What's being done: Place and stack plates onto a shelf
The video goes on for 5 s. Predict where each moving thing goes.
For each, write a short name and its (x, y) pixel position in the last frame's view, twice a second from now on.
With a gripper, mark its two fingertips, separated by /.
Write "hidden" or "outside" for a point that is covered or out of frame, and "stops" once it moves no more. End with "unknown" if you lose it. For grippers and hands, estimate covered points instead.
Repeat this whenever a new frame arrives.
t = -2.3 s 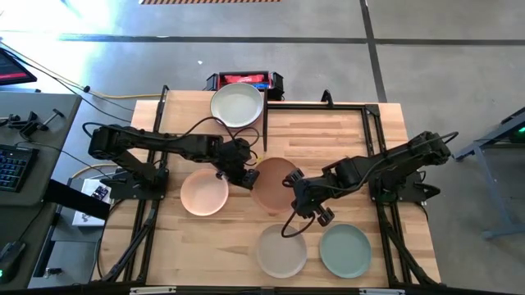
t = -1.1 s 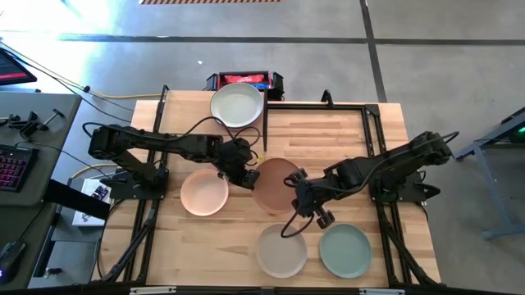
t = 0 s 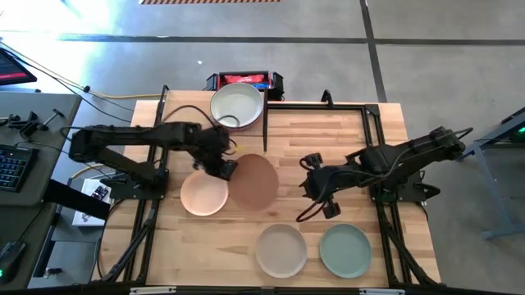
terracotta plate: (253, 182) (232, 153) (219, 137) (212, 128) (202, 118) (187, 108) (179, 105) (185, 105) (188, 105) (188, 109) (188, 111)
robot's left gripper: (229, 180)/(229, 180) (205, 158)/(205, 158) (195, 142)/(195, 142) (189, 136)/(189, 136) (184, 128)/(184, 128) (170, 134)/(170, 133) (166, 130)/(166, 130) (170, 130)/(170, 130) (175, 127)/(175, 127) (175, 129)/(177, 127) (178, 132)/(181, 129)
robot's right gripper: (303, 195)/(300, 188) (302, 189)/(300, 182) (278, 149)/(279, 141) (278, 113)/(281, 107) (286, 96)/(289, 89) (294, 89)/(297, 83) (299, 93)/(301, 87) stops

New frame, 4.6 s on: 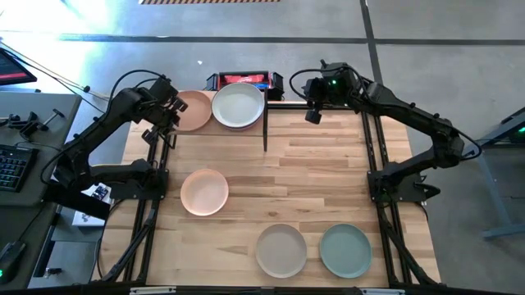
robot's left gripper: (175, 129)/(177, 127) (178, 132)/(181, 130) (186, 143)/(189, 143) (197, 153)/(200, 154) (200, 165)/(203, 167) (210, 177)/(212, 179) (218, 186)/(220, 188) (222, 194)/(224, 196) stops
robot's right gripper: (300, 96)/(302, 89) (301, 98)/(303, 92) (303, 120)/(305, 115) (313, 169)/(313, 164) (320, 207)/(319, 201) (328, 223)/(326, 217) (330, 228)/(327, 222) (333, 230)/(331, 224) (336, 229)/(333, 223) (337, 228)/(335, 222) (335, 227)/(335, 227)

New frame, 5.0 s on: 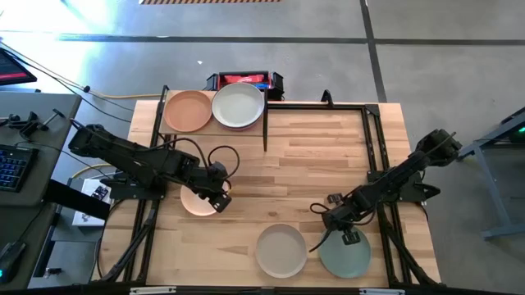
green plate: (345, 251) (342, 249) (337, 244) (325, 232) (313, 220) (296, 186) (294, 171) (292, 168) (290, 167) (287, 167) (273, 164)
robot's left gripper: (222, 198)/(225, 200) (219, 199)/(221, 201) (220, 200)/(222, 202) (223, 192)/(225, 195) (243, 176)/(247, 180) (252, 172)/(256, 174) (261, 166)/(265, 168) (268, 160)/(272, 161) (269, 160)/(269, 160) (268, 161)/(269, 161) (255, 162)/(255, 162)
robot's right gripper: (335, 227)/(335, 227) (335, 223)/(335, 223) (335, 219)/(335, 219) (334, 215)/(334, 215) (324, 201)/(324, 201) (309, 166)/(309, 166) (309, 151)/(309, 151) (307, 148)/(307, 148) (306, 149)/(306, 149) (303, 151)/(304, 150) (302, 153)/(305, 147)

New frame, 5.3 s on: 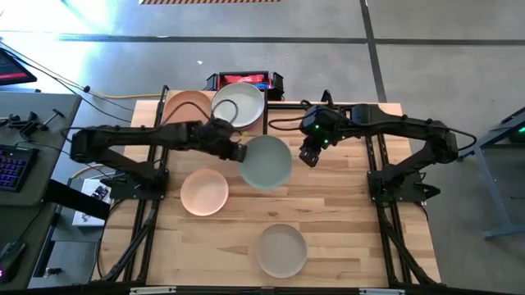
green plate: (265, 162) (237, 137) (209, 112) (192, 99) (190, 102) (188, 106) stops
robot's left gripper: (245, 155)/(245, 155) (221, 124)/(221, 124) (187, 107)/(187, 106) (170, 116)/(170, 116) (163, 116)/(164, 116) (169, 119)/(169, 118) (171, 123)/(174, 120) (175, 128)/(179, 125) (173, 129)/(177, 127) (176, 131)/(180, 128) (179, 130)/(183, 127)

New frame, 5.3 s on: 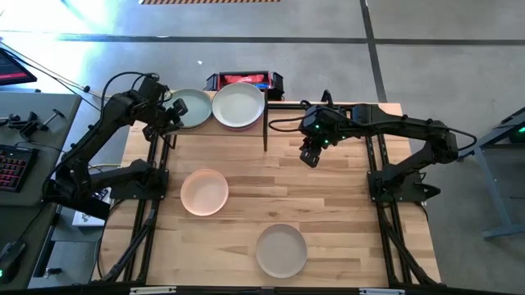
robot's left gripper: (179, 128)/(183, 125) (181, 130)/(185, 127) (185, 132)/(189, 129) (182, 131)/(186, 127) (188, 139)/(192, 136) (193, 152)/(197, 151) (195, 165)/(198, 167) (206, 175)/(209, 178) (213, 195)/(216, 198) (230, 210)/(233, 214) (236, 214)/(239, 218)
robot's right gripper: (300, 149)/(303, 142) (300, 149)/(303, 142) (300, 149)/(303, 142) (301, 155)/(303, 149) (306, 172)/(308, 165) (301, 190)/(304, 185) (296, 213)/(300, 208) (293, 227)/(297, 221) (294, 231)/(298, 226) stops

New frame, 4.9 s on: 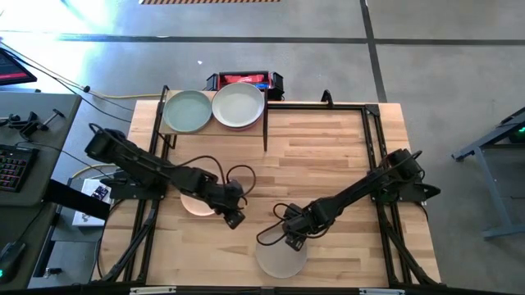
grey-beige plate: (281, 251) (282, 250) (285, 251) (280, 236) (275, 223) (273, 221) (266, 221) (266, 222) (267, 221) (263, 211) (254, 185)
robot's left gripper: (236, 214)/(239, 218) (237, 214)/(240, 218) (237, 214)/(240, 218) (247, 209)/(249, 213) (248, 204)/(251, 208) (249, 204)/(251, 207) (249, 204)/(252, 207) (250, 205)/(251, 206) (251, 204)/(251, 205) (246, 198)/(247, 198) (237, 175)/(238, 176)
robot's right gripper: (296, 233)/(300, 227) (298, 231)/(299, 230) (298, 231)/(298, 231) (294, 215)/(294, 215) (289, 201)/(289, 201) (287, 201)/(287, 201) (281, 201)/(281, 201) (282, 200)/(282, 200) (281, 201)/(282, 200) (281, 192)/(286, 187) (292, 170)/(296, 164)

